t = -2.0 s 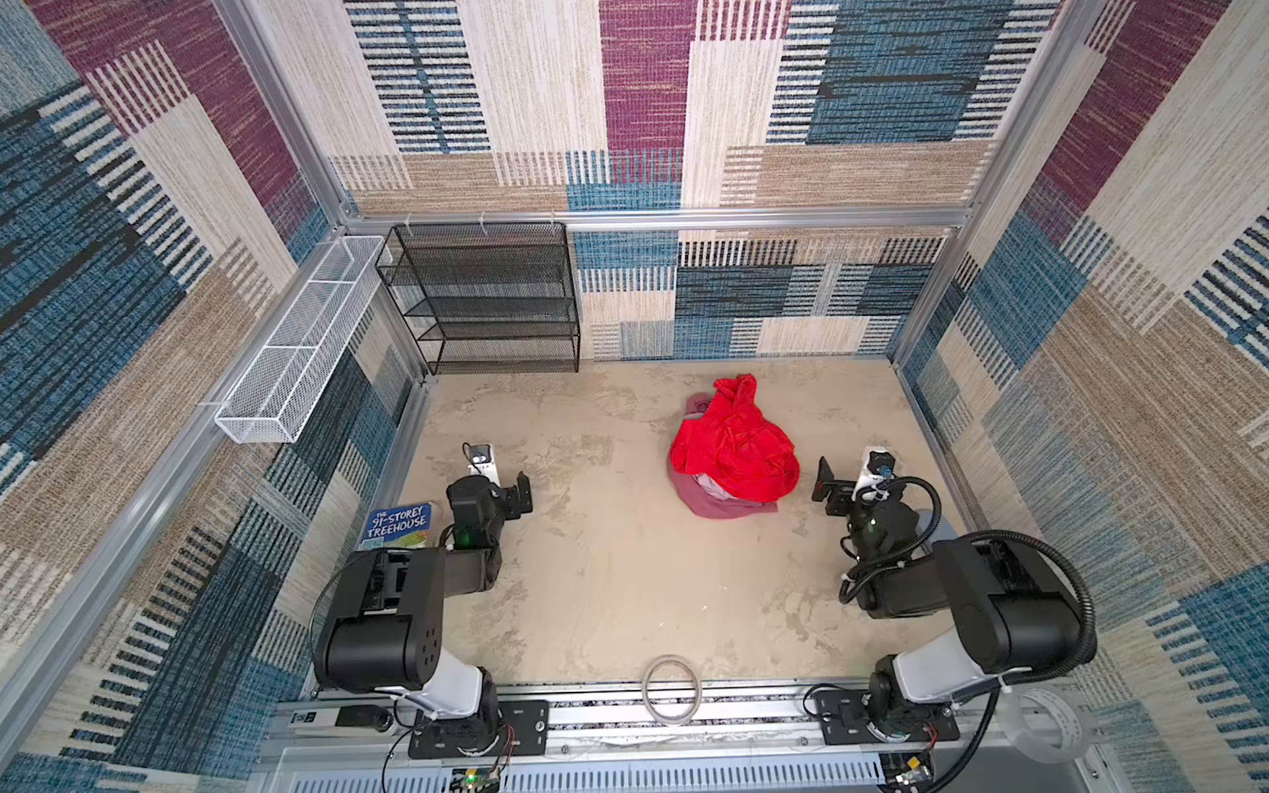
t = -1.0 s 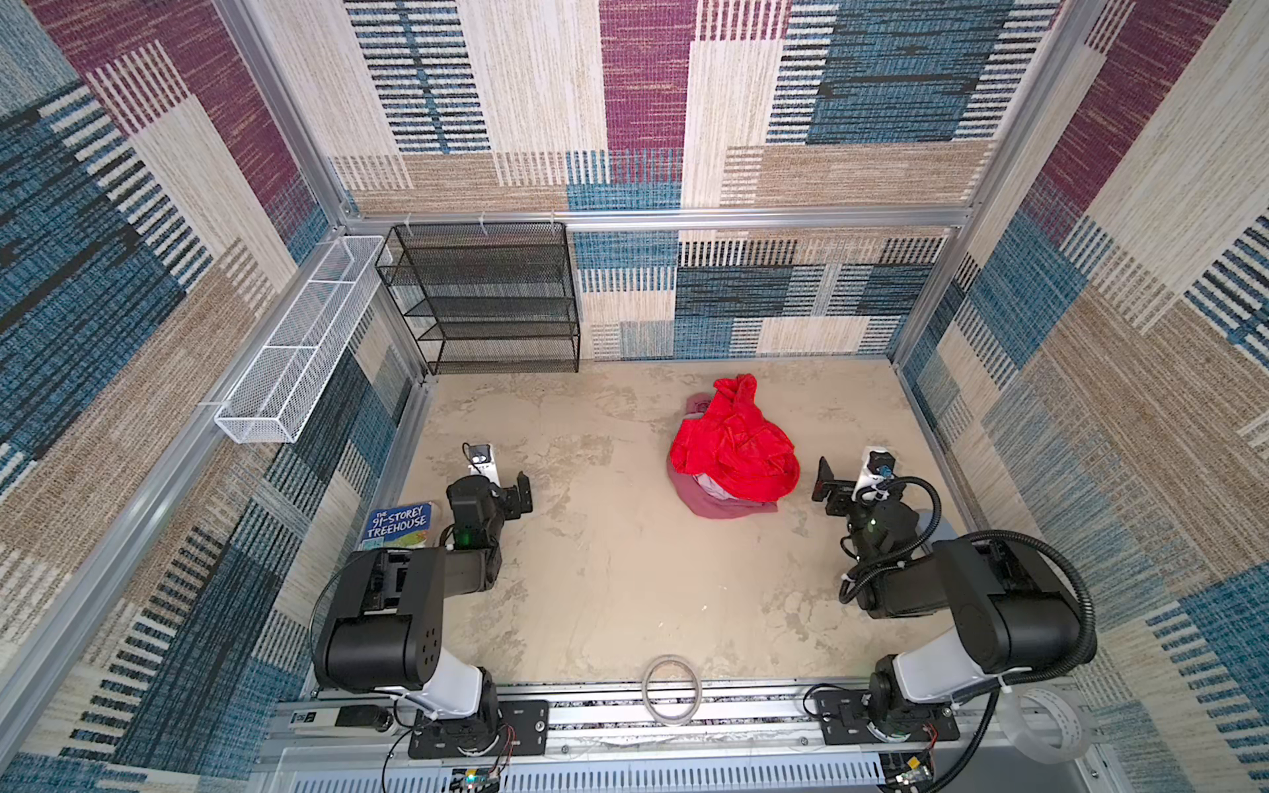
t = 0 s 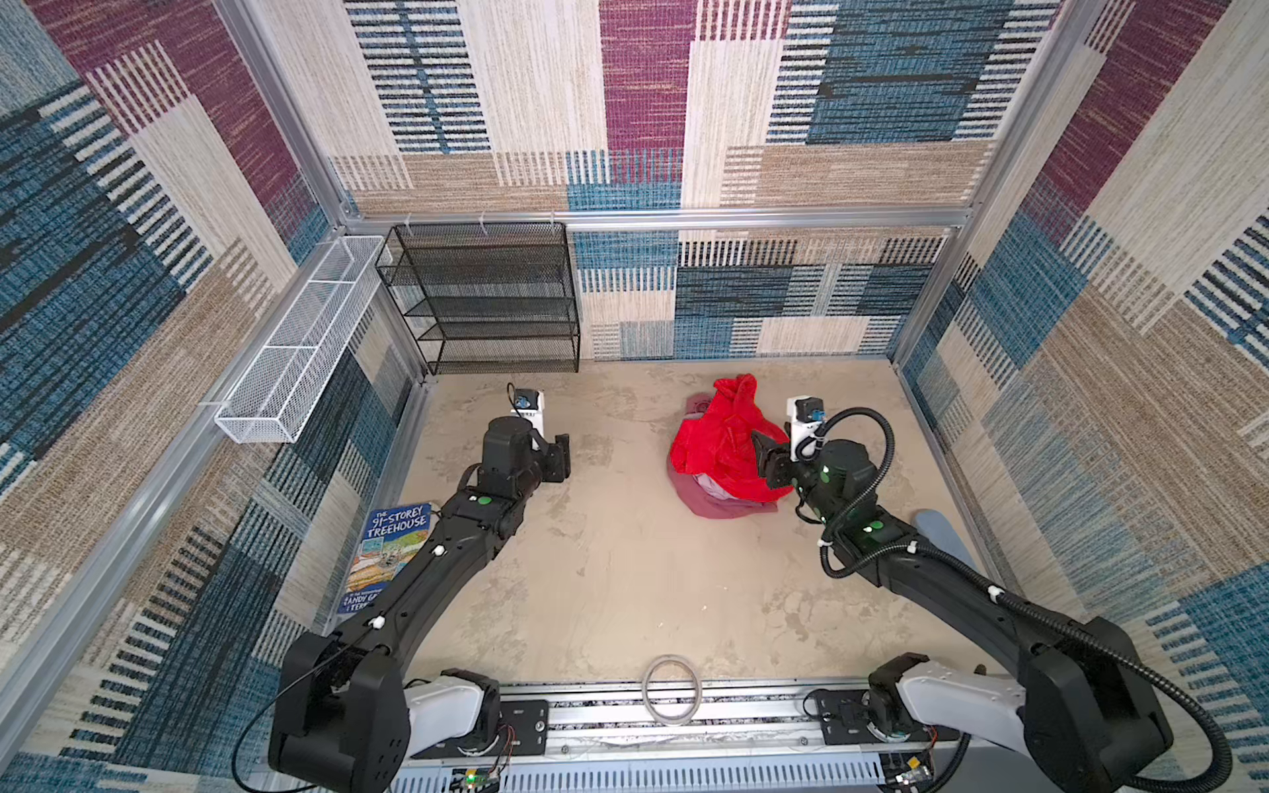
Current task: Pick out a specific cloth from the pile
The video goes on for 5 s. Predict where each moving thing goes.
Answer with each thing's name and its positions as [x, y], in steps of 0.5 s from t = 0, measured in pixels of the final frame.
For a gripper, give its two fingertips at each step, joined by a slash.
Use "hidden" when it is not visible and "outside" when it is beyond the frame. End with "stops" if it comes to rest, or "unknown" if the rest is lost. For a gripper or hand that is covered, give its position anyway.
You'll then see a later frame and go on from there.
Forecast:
robot's left gripper: [533, 436]/[568, 438] [530, 455]/[565, 453] stops
robot's right gripper: [754, 433]/[785, 426] [695, 486]/[713, 477] [677, 501]/[692, 493] [680, 496]/[691, 491] [689, 495]/[690, 495] [687, 481]/[687, 481] [698, 468]/[698, 468] [709, 445]/[710, 445] [716, 458]/[716, 458] [685, 502]/[704, 495] [677, 498]/[696, 491]

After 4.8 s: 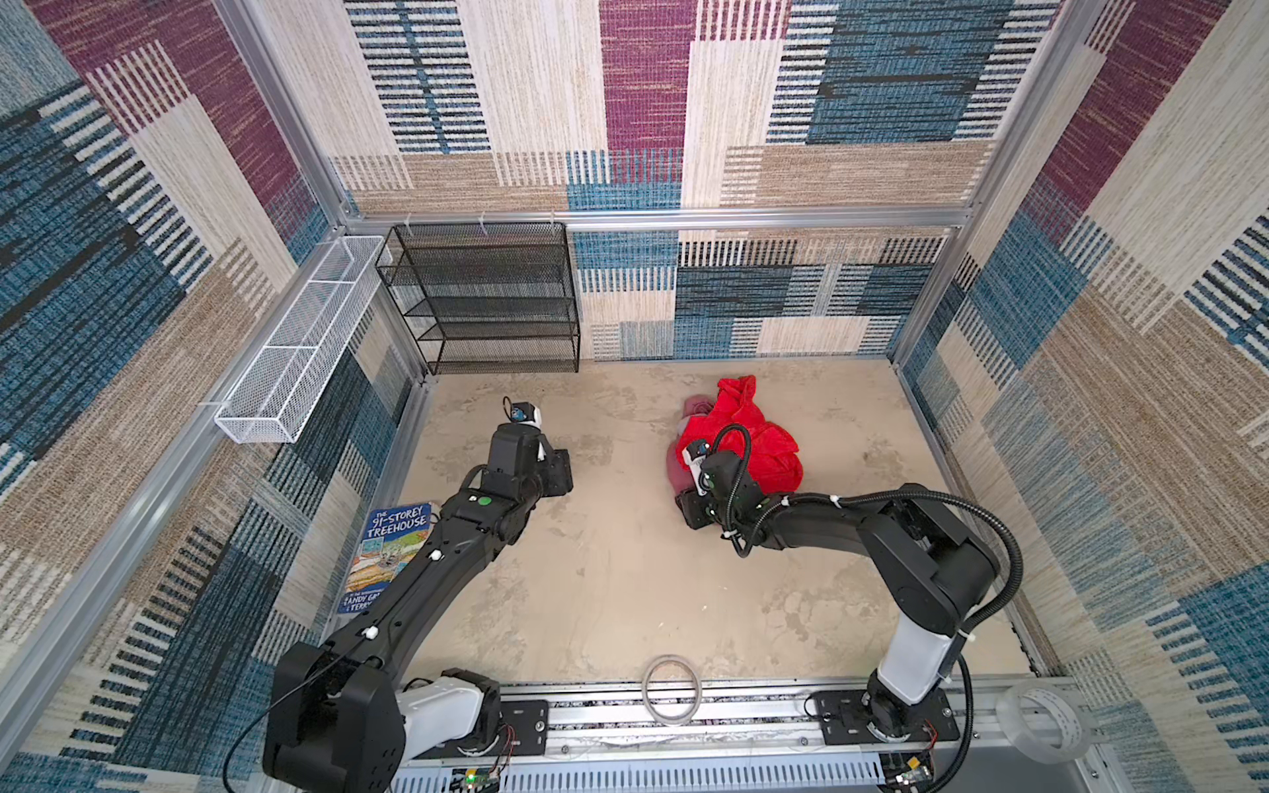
dusty pink cloth: [716, 468] [717, 465] [721, 459] [730, 450] [743, 446] [752, 439] [759, 425] [754, 397] [694, 385] [618, 407] [566, 445]
bright red cloth: [742, 442] [743, 441] [748, 434] [761, 422] [777, 416] [788, 419] [794, 428] [793, 439] stops
pale lilac cloth: [722, 458] [722, 455] [721, 444] [731, 428] [747, 423] [764, 441] [773, 470] [765, 484] stops
robot's left gripper: [533, 461]/[568, 458] [535, 462]/[569, 459] [535, 457]/[569, 454] [540, 448]/[573, 445] [537, 447]/[571, 442] [533, 450]/[567, 446] [530, 451]/[565, 447] [519, 442]/[555, 437] [496, 449]/[535, 443] [467, 459]/[511, 451] [457, 462]/[503, 455]
robot's right gripper: [677, 500]/[696, 493] [688, 491]/[690, 490] [697, 469]/[699, 469] [732, 437]/[734, 437] [760, 421]/[762, 421] [783, 404]/[785, 404] [787, 374]/[789, 374] [772, 340]/[774, 340] [695, 328]/[697, 328] [597, 357]/[599, 356] [543, 393]/[544, 392]

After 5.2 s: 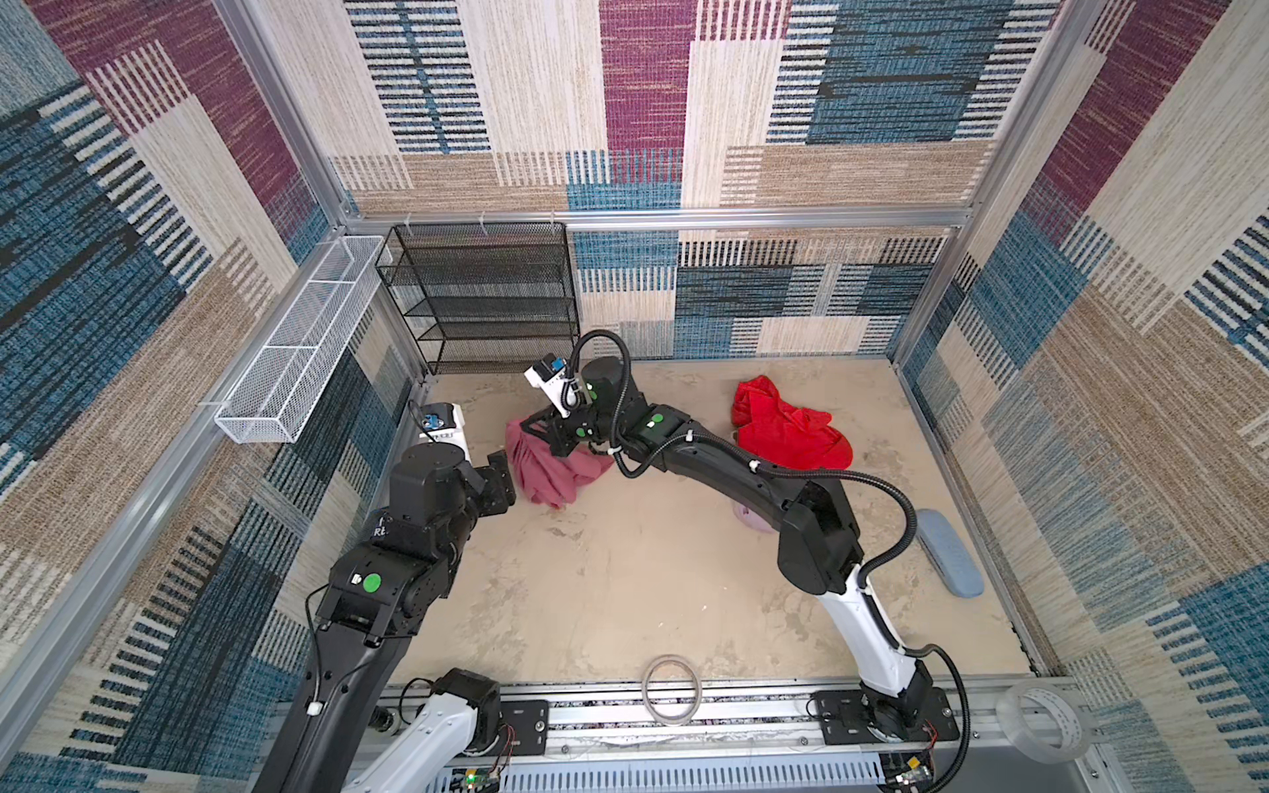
dusty pink cloth: [551, 464] [523, 510] [531, 505] [533, 504] [533, 504] [533, 503] [538, 497] [560, 472] [559, 479] [554, 487] [549, 486]
robot's left gripper: [458, 461]/[505, 454] [464, 464]/[510, 458] [494, 463]/[535, 459] [497, 466]/[538, 462] [501, 461]/[541, 457] [502, 460]/[542, 455] [498, 459]/[538, 454] [494, 462]/[535, 457] [488, 459]/[525, 453] [473, 462]/[512, 455] [473, 465]/[512, 457]
robot's right gripper: [521, 426]/[523, 425] [519, 477]/[532, 464] [573, 453]/[587, 444] [588, 456]/[605, 449] [588, 462]/[604, 457] [590, 467]/[601, 464] [598, 438]/[599, 438] [592, 378]/[593, 378] [559, 417]/[560, 417] [534, 459]/[535, 459] [522, 507]/[522, 507]

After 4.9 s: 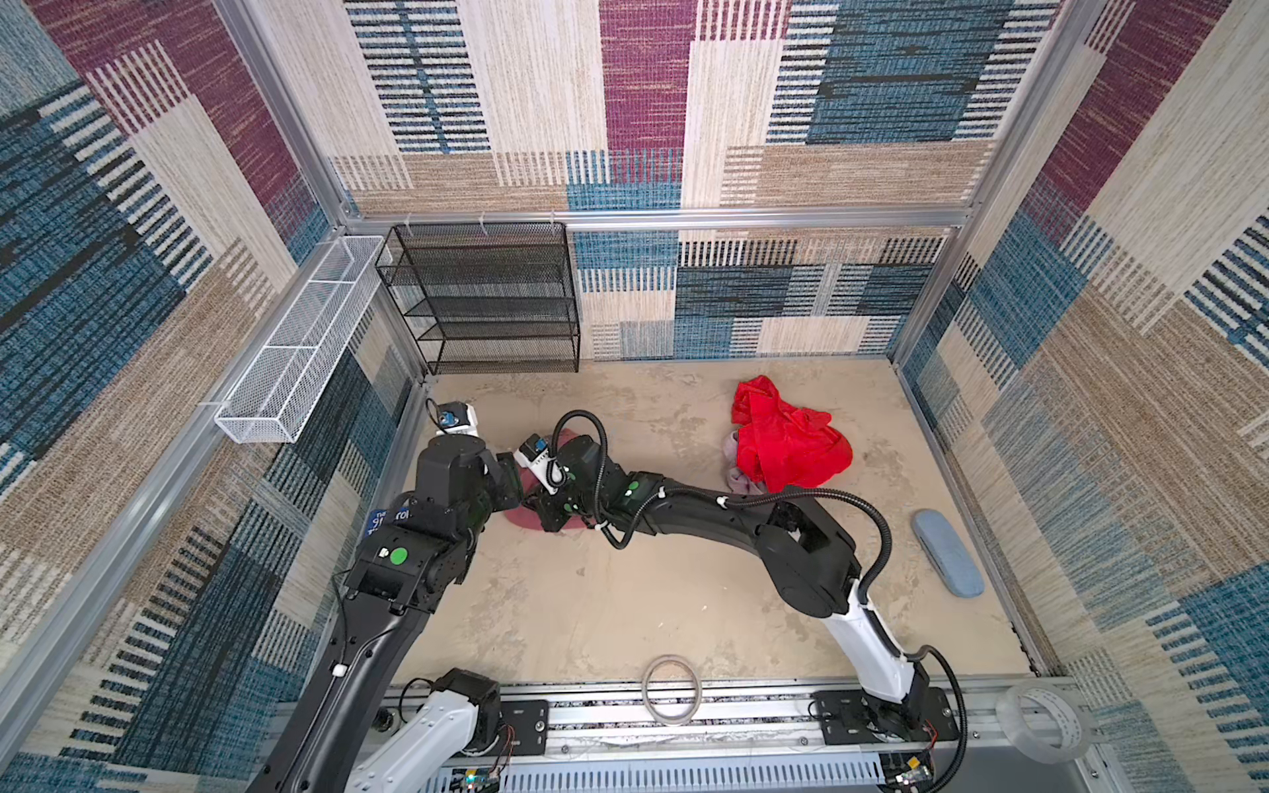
dusty pink cloth: [549, 486] [547, 490] [548, 494] [551, 494] [553, 494] [553, 494] [552, 494] [529, 468] [514, 456] [506, 450] [504, 448]
robot's left gripper: [473, 464]/[511, 457] [477, 471]/[515, 464] [484, 473]/[521, 466] [487, 472]/[524, 466] [512, 468]/[546, 463] [556, 472]/[582, 465] [556, 491]/[573, 484] [534, 473]/[546, 464] [514, 457]/[524, 447] [512, 445]/[526, 435] [488, 459]/[536, 443]
robot's right gripper: [522, 501]/[523, 500] [524, 532]/[525, 531] [519, 545]/[527, 537] [543, 536]/[556, 522] [615, 489]/[631, 479] [702, 477]/[721, 470] [701, 483]/[720, 477] [693, 473]/[712, 468] [683, 464]/[701, 459] [682, 456]/[701, 451] [771, 427]/[817, 427]

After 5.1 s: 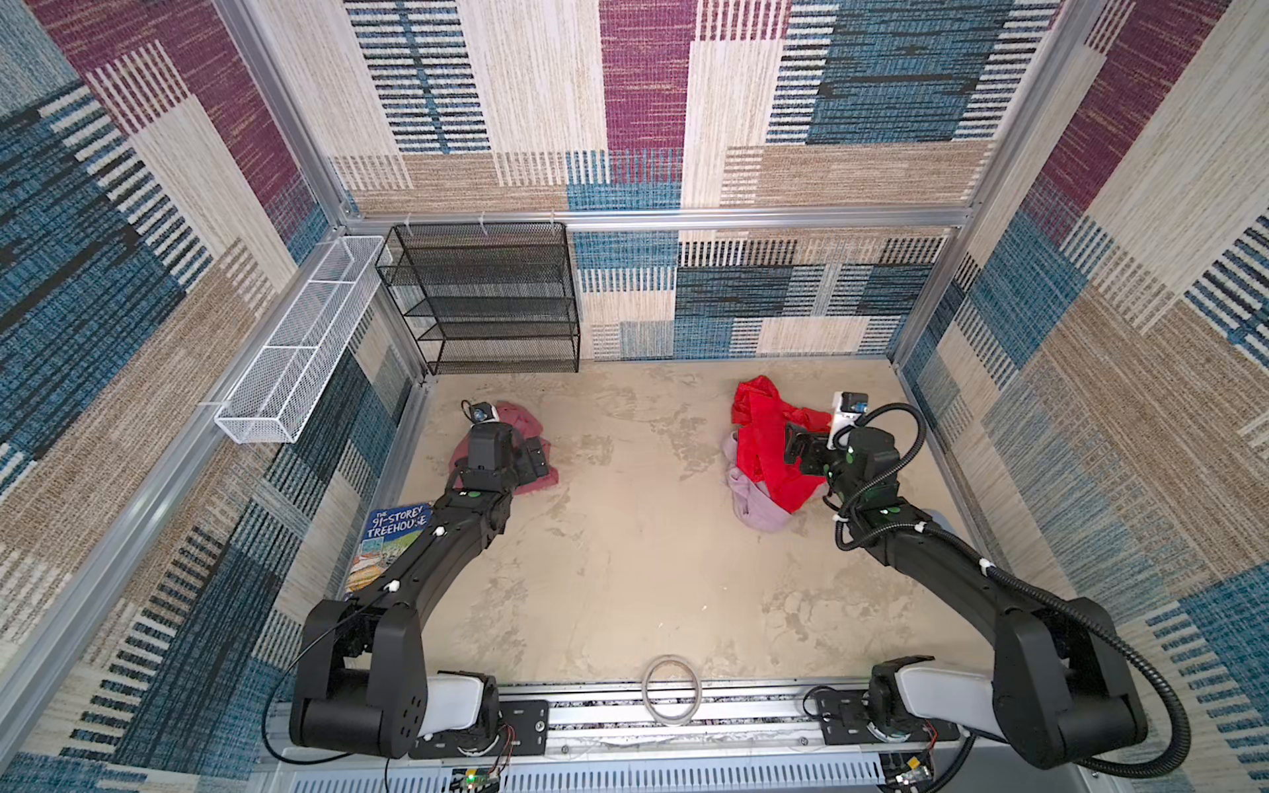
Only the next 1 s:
robot's left gripper: [484, 460]/[534, 446] [474, 464]/[526, 459] [469, 484]/[519, 479]
robot's right gripper: [787, 426]/[835, 429] [828, 443]/[879, 454] [825, 456]/[876, 463]

